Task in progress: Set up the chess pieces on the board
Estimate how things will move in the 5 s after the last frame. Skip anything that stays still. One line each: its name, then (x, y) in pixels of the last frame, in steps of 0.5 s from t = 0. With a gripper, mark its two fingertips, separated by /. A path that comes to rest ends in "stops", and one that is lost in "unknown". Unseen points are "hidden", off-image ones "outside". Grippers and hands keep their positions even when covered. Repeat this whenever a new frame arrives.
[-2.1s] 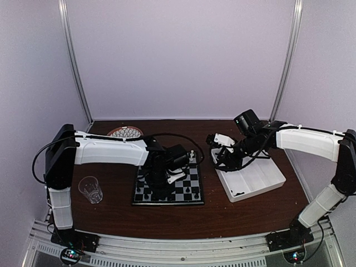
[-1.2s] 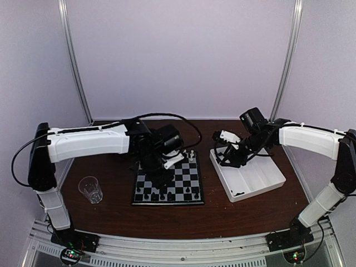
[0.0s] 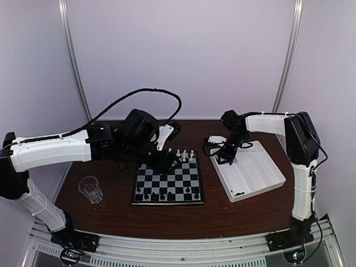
black chess knight: (220, 161) (219, 160) (223, 155) (224, 151) (215, 156) (214, 157) (213, 157) (195, 159) (182, 180) (182, 188) (185, 193)
robot's left gripper: (171, 159)/(181, 165) (171, 159)/(181, 165) (172, 162)/(183, 168) (195, 163)/(204, 163) (209, 160)/(215, 157) (215, 158)/(216, 157) (214, 157)/(215, 156) (196, 162)/(197, 162) (183, 178)/(184, 179) (185, 187)/(186, 188) (186, 193)/(187, 194)
robot's right gripper: (220, 163)/(222, 157) (218, 162)/(220, 158) (225, 163)/(227, 161) (226, 154)/(227, 152) (219, 162)/(219, 159) (217, 163)/(217, 160) (217, 165)/(217, 157) (233, 172)/(233, 163) (235, 173)/(237, 165) stops

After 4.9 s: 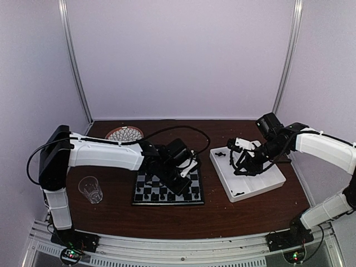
robot's left gripper: (187, 192)/(188, 192) (188, 193)/(189, 194) (189, 193)/(190, 194) (189, 193)/(190, 194) (189, 192)/(192, 194) (188, 184)/(192, 187) (188, 170)/(194, 174) (185, 175)/(192, 179) (183, 178)/(189, 181) stops
robot's right gripper: (235, 173)/(237, 165) (235, 173)/(237, 165) (235, 173)/(237, 165) (235, 173)/(237, 165) (235, 173)/(237, 165) (239, 168)/(241, 161) (233, 159)/(236, 154) (227, 154)/(231, 149) (222, 156)/(226, 151) (220, 157)/(222, 154) (222, 155)/(224, 154)

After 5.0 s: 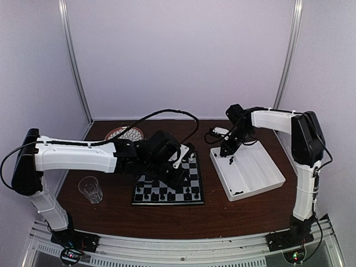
black chess rook: (222, 155) (220, 132) (213, 123) (214, 121) (215, 119) (216, 119) (191, 113) (152, 156) (137, 189) (136, 194) (137, 196)
robot's left gripper: (183, 177)/(190, 181) (194, 153)/(203, 160) (209, 128)/(218, 134) (211, 121)/(219, 126) (213, 119)/(216, 121) (213, 121)/(215, 122) (192, 118)/(194, 119) (150, 159)/(152, 159) (134, 195)/(135, 196) (133, 199)/(134, 200) (135, 197)/(136, 198)
robot's right gripper: (222, 155)/(224, 154) (218, 130)/(220, 130) (213, 119)/(214, 121) (213, 117)/(214, 119) (214, 115)/(214, 117) (214, 116)/(214, 118) (233, 117)/(235, 122) (235, 140)/(241, 136) (236, 143)/(241, 139) stops

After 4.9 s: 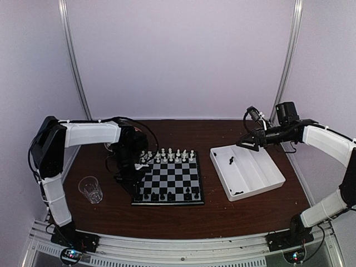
robot's left gripper: (135, 197)/(137, 198) (135, 198)/(136, 198) (136, 198)/(138, 198) (134, 197)/(140, 198) (130, 171)/(136, 172) (145, 155)/(152, 158) (150, 152)/(157, 155) (150, 153)/(158, 156) (150, 153)/(157, 156) (150, 154)/(157, 157) (149, 157)/(157, 159)
robot's right gripper: (237, 143)/(240, 140) (237, 144)/(240, 140) (237, 144)/(240, 140) (237, 144)/(240, 140) (243, 140)/(251, 133) (236, 165)/(240, 161) (236, 185)/(239, 178) (232, 195)/(234, 187) (230, 194)/(231, 186) (229, 189)/(230, 182) (230, 196)/(229, 187)

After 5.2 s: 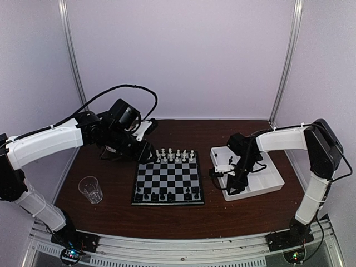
black chess bishop: (235, 192) (238, 189) (239, 187) (236, 188) (236, 188) (236, 189) (236, 186) (232, 175) (228, 169) (224, 169) (224, 169)
black chess pawn: (230, 194) (230, 186) (231, 184) (231, 184) (232, 185) (233, 186) (233, 185) (232, 187) (233, 191) (239, 191) (243, 190)
black chess pawn: (228, 190) (226, 185) (227, 183) (230, 184) (228, 181) (227, 178) (226, 175) stops
robot's left gripper: (150, 156)/(157, 159) (150, 158)/(158, 161) (151, 158)/(159, 161) (152, 159)/(159, 162) (152, 159)/(160, 162) (152, 159)/(160, 162) (158, 158)/(165, 160) (190, 165)/(196, 165) (211, 168)/(217, 166) (220, 168)/(225, 166) (223, 168)/(226, 167)
robot's right gripper: (228, 196)/(228, 187) (225, 187)/(226, 182) (228, 184)/(229, 181) (231, 180)/(234, 174) (232, 186)/(236, 180) (234, 191)/(236, 187) (235, 188)/(237, 186) (233, 173)/(234, 171) (231, 172)/(231, 171) (226, 172)/(226, 170) (226, 172)/(226, 170)

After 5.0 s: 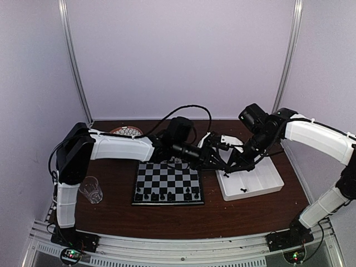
black chess bishop: (224, 169) (220, 166) (218, 164) (219, 162) (219, 161) (219, 161) (215, 164) (194, 176) hidden hidden hidden
robot's left gripper: (224, 168)/(226, 167) (221, 167)/(223, 165) (215, 161)/(217, 159) (215, 159)/(217, 157) (216, 158)/(218, 156) (215, 157)/(217, 155) (175, 145)/(180, 143) (134, 142)/(141, 143) (123, 153)/(131, 154) (121, 154)/(129, 155) (122, 156)/(130, 157)
robot's right gripper: (226, 172)/(226, 170) (225, 172)/(226, 165) (231, 161)/(233, 156) (222, 163)/(222, 163) (221, 163)/(221, 164) (221, 163)/(221, 163) (219, 168)/(219, 166) (198, 181)/(197, 179) (188, 189)/(187, 187) (188, 190)/(186, 188) (183, 189)/(182, 187)

